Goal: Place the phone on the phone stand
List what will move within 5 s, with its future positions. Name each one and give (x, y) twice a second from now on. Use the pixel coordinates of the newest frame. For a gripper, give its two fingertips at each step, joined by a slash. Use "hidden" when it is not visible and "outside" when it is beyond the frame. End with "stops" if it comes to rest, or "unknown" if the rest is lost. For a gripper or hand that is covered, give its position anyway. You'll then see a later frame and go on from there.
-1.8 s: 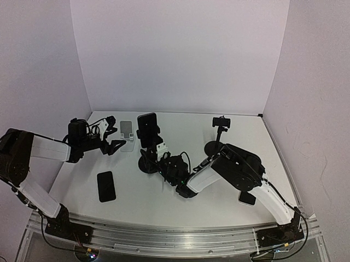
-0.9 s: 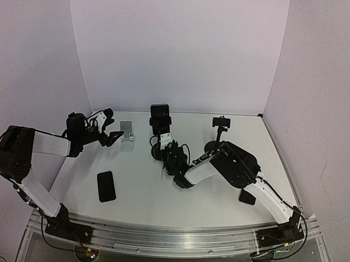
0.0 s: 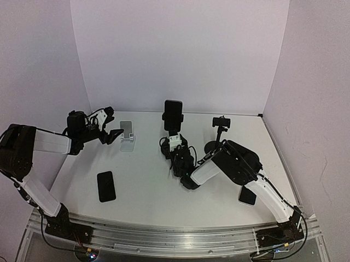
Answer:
black phone stand with clamp head: (218, 138) (218, 138) (218, 138) (218, 138) (218, 138) (218, 138) (218, 138) (211, 145) (189, 161) stops
robot's right gripper: (166, 138)/(179, 136) (170, 144)/(188, 138) (192, 149)/(209, 146) (210, 139)/(226, 140) (211, 140)/(225, 141) (214, 138)/(225, 139) (217, 138)/(219, 138) (211, 145)/(213, 145) (183, 162)/(185, 161) (181, 162)/(190, 161) (188, 164)/(200, 164)

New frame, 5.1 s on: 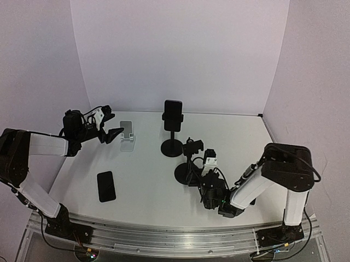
black phone with silver edge: (249, 190) (249, 190) (249, 190) (249, 190) (249, 190) (249, 187) (250, 153) (233, 110) (176, 84) (164, 81) (161, 84)
robot's left gripper: (114, 115)/(123, 129) (115, 116)/(124, 129) (116, 116)/(124, 130) (115, 114)/(124, 129) (114, 114)/(123, 128) (114, 114)/(123, 128) (116, 116)/(124, 130) (130, 96)/(138, 108) (152, 94)/(157, 106) (154, 93)/(158, 98) (155, 91)/(156, 92)
robot's right gripper: (190, 161)/(203, 162) (195, 166)/(216, 169) (226, 175)/(247, 182) (243, 176)/(261, 185) (240, 184)/(259, 189) (243, 184)/(256, 187) (244, 162)/(256, 167) (235, 87)/(248, 94) (165, 80)/(180, 83) (156, 73)/(171, 77) (155, 77)/(170, 80)

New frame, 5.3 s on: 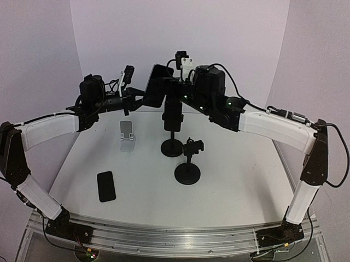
black phone with silver edge: (158, 86) (158, 84) (157, 86) (158, 96) (160, 107) (160, 107) (165, 105) (179, 107) (193, 114) (198, 122) (197, 125)
robot's left gripper: (152, 96)/(152, 96) (151, 95)/(151, 96) (152, 93)/(152, 94) (154, 99)/(152, 109) (157, 99)/(154, 107) (163, 108)/(162, 110) (165, 106)/(165, 107) (182, 106)/(182, 107) (197, 115)/(198, 115) (198, 122)/(198, 123) (199, 124)/(200, 125)
robot's right gripper: (152, 81)/(172, 81) (171, 74)/(180, 67) (161, 82)/(161, 81) (165, 99)/(165, 98) (163, 109)/(163, 108) (163, 108)/(163, 107) (163, 105)/(169, 97) (199, 126)/(212, 125) (211, 152)/(220, 147) (201, 144)/(210, 139) (200, 145)/(209, 140)

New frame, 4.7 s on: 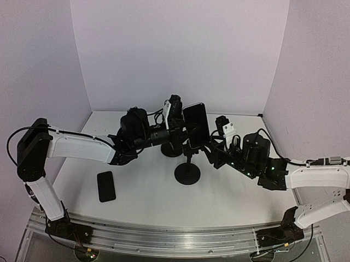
black phone with silver edge: (197, 126) (197, 125) (196, 125) (195, 126) (194, 125) (192, 127) (191, 130) (188, 137) (189, 142) (195, 129) (194, 131)
robot's left gripper: (199, 126)/(199, 126) (198, 124)/(199, 125) (198, 125)/(199, 126) (197, 126)/(198, 127) (196, 125)/(197, 126) (195, 127)/(195, 128) (195, 130)/(196, 131) (187, 142)/(188, 143) (193, 143)/(194, 144) (198, 130)/(199, 132) (196, 130)/(197, 131)
robot's right gripper: (201, 143)/(210, 138) (201, 154)/(210, 148) (201, 152)/(206, 149) (198, 148)/(201, 146) (199, 147)/(200, 146) stops

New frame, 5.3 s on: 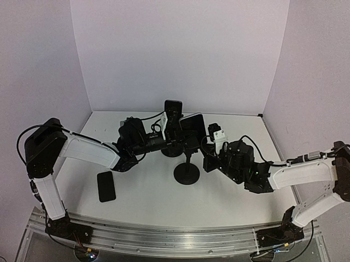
black phone with silver edge: (193, 132) (193, 129) (191, 128) (189, 128) (187, 127) (188, 126) stops
robot's left gripper: (195, 131)/(196, 132) (195, 129)/(195, 130) (192, 130)/(193, 131) (190, 129)/(191, 130) (188, 129)/(189, 129) (188, 129)/(189, 130) (189, 129)/(190, 130) (191, 130)/(192, 130) (191, 132)/(192, 133) stops

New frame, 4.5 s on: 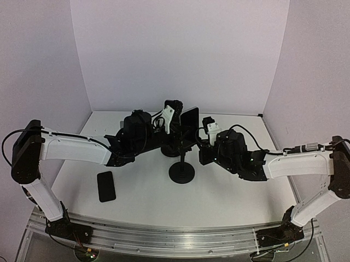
black phone with silver edge: (189, 128) (190, 128) (191, 128) (192, 129) (193, 130) (194, 136) (194, 136) (194, 136) (197, 135) (196, 134) (194, 133)
robot's left gripper: (191, 134)/(192, 135) (192, 135)/(193, 136) (193, 135)/(194, 136) (193, 136)/(194, 137) (194, 140)/(195, 140) (195, 144)/(196, 145) (195, 143)/(196, 144) (195, 141)/(196, 142) (198, 139)/(199, 140) (196, 138)/(198, 143) (187, 134)/(192, 152)
robot's right gripper: (199, 142)/(199, 142) (200, 142)/(200, 142) (200, 142)/(200, 142) (199, 143)/(200, 142) (199, 148)/(202, 146) (201, 133)/(206, 131) (198, 133)/(210, 129) (196, 135)/(208, 131) (195, 133)/(208, 128) (192, 130)/(206, 125) (190, 131)/(209, 125)

